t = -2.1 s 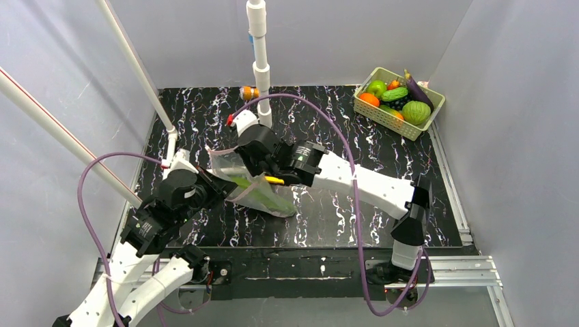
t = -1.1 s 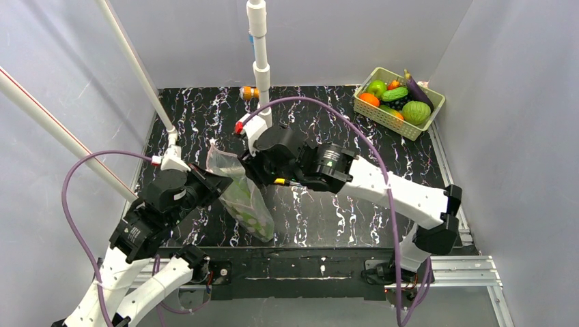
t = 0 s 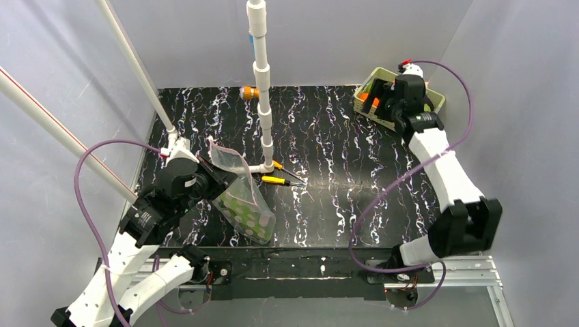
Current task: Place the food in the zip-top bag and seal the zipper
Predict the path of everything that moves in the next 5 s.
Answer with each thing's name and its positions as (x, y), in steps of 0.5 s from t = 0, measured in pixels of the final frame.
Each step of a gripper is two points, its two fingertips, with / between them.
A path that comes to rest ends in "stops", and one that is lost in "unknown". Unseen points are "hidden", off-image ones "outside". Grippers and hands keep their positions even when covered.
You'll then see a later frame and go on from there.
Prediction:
green cucumber: hidden hidden (394, 94) (393, 97) (391, 100) (375, 105) (334, 124) (278, 149) (251, 158) (243, 161) (245, 166)
robot's right gripper: (365, 103)/(390, 111) (379, 86)/(397, 101) (394, 80)/(403, 100) (389, 89)/(392, 99) (386, 96)/(390, 106) (372, 99)/(377, 109) (315, 130)/(323, 134) (279, 160)/(286, 158) (246, 175)/(256, 175) (237, 176)/(249, 173) (244, 183)/(256, 178)

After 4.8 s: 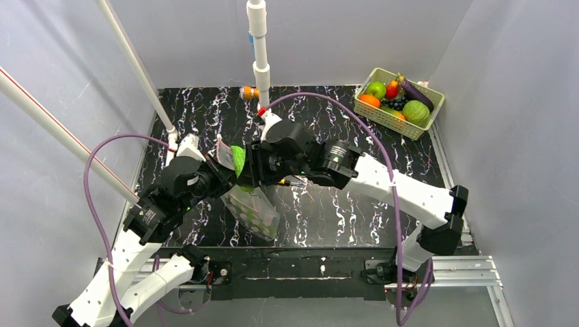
green cucumber: (242, 167) (249, 167) (255, 178) (259, 173) (264, 173) (261, 172) (253, 174) (253, 175) (253, 179) (254, 190) (255, 198)
robot's left gripper: (241, 174)/(241, 174) (246, 170)/(246, 170) (252, 165)/(252, 165) (256, 170)/(256, 170) (255, 171)/(255, 171) (253, 167)/(253, 167) (246, 171)/(246, 171) stops
robot's right gripper: (238, 181)/(251, 178) (250, 182)/(262, 175) (250, 189)/(263, 189) (251, 178)/(264, 183) (247, 175)/(271, 174) (256, 179)/(279, 167) (256, 173)/(279, 158) (262, 170)/(284, 162) (258, 169)/(271, 165) (262, 164)/(262, 164) (258, 166)/(258, 166)

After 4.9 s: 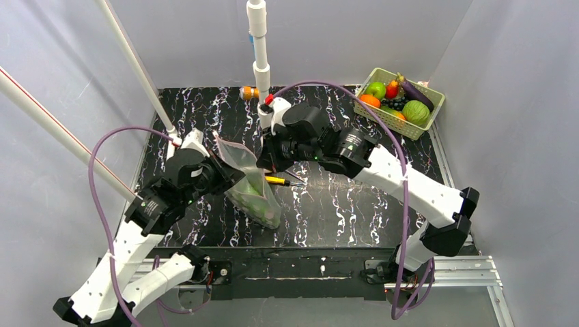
green cucumber: (254, 198) (257, 199) (259, 200) (262, 199) (264, 197) (264, 198) (263, 198) (257, 190) (252, 193) (244, 202) (244, 204)
robot's left gripper: (242, 173)/(242, 173) (253, 180)/(253, 180) (255, 184)/(255, 184) (249, 182)/(249, 182) (243, 178)/(243, 178) (243, 178)/(243, 178) (247, 171)/(247, 171) (250, 159)/(250, 159) (246, 163)/(246, 163) (245, 170)/(245, 170) (251, 165)/(251, 165)
robot's right gripper: (257, 163)/(257, 163) (277, 155)/(299, 144) (341, 119)/(368, 124) (346, 131)/(369, 138) (358, 101)/(380, 110) (381, 80)/(401, 91) (361, 88)/(379, 99) (364, 99)/(382, 111) (365, 101)/(375, 109) (372, 96)/(373, 97) (381, 91)/(382, 92)

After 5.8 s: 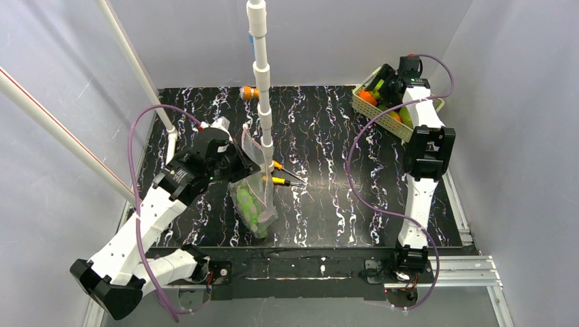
green cucumber: (248, 204) (248, 204) (248, 204) (248, 204) (248, 204) (248, 204) (248, 204) (248, 205) (252, 208) stops
orange toy pumpkin: (366, 98) (367, 98) (370, 91) (351, 124) (324, 145) (291, 155) (266, 158) (265, 162) (263, 160) stops
robot's right gripper: (366, 89)/(383, 102) (360, 97)/(372, 109) (366, 89)/(377, 99) (365, 98)/(376, 109) (313, 157)/(326, 160) (289, 159)/(300, 155) (261, 164)/(273, 158) (260, 170)/(280, 166) (257, 177)/(282, 164) (255, 178)/(280, 161) (266, 183)/(282, 178)

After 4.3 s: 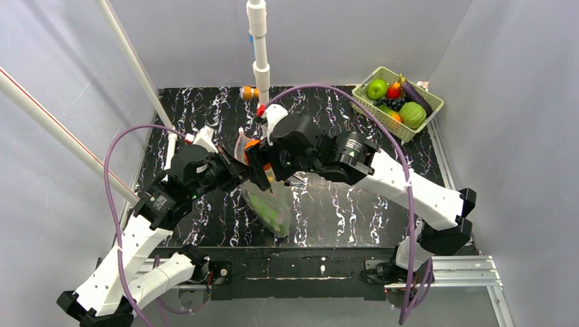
clear dotted zip-top bag: (263, 187) (260, 188) (259, 189) (248, 182) (242, 184) (242, 188) (244, 189) (253, 187) stops
green cucumber: (262, 210) (257, 209) (255, 210) (248, 204) (242, 206) (242, 210) (244, 210) (249, 210) stops
orange toy pumpkin: (258, 154) (261, 157) (258, 158) (264, 191) (263, 203) (264, 207) (265, 209) (269, 208) stops
robot's left gripper: (255, 171)/(255, 171) (254, 171)/(254, 171) (252, 172)/(252, 172) (235, 172)/(235, 172) (234, 175)/(234, 175) (234, 176)/(234, 176) (237, 176)/(237, 176) (251, 174)/(251, 174) (252, 177)/(252, 177) stops
robot's right gripper: (251, 178)/(276, 161) (268, 179)/(286, 172) (272, 178)/(272, 178) (274, 161)/(274, 161) (264, 164)/(282, 153) (310, 117)/(341, 111) (364, 95)/(390, 104) (397, 103)/(418, 115) (408, 105)/(428, 115) (408, 102)/(419, 107) (412, 100)/(412, 101)

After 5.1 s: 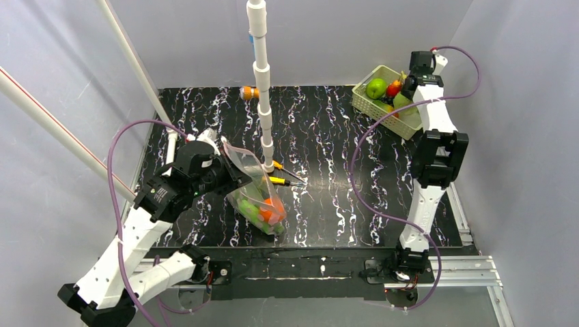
green cabbage: (406, 103) (389, 103) (375, 107) (364, 105) (338, 124) (302, 156) (271, 171) (255, 164) (252, 170) (255, 181) (256, 191)
pale green basket: (397, 102) (394, 103) (385, 111) stops
green apple: (376, 88) (375, 89) (367, 96) stops
red-orange pear: (394, 89) (392, 89) (385, 96) hidden hidden hidden (383, 99) stops
dark grape bunch: (391, 101) hidden hidden hidden hidden hidden (383, 113) stops
green-orange mango: (386, 109) hidden (375, 122) stops
robot's right gripper: (411, 96)/(412, 96) (394, 97)/(395, 97) (382, 102)/(383, 103) (375, 102)/(376, 103) (349, 126)/(350, 126) (317, 163)/(318, 163) (271, 159)/(272, 159) (259, 154)/(261, 153) (264, 161)/(266, 159) (243, 174)/(264, 156) (257, 179)/(281, 158)

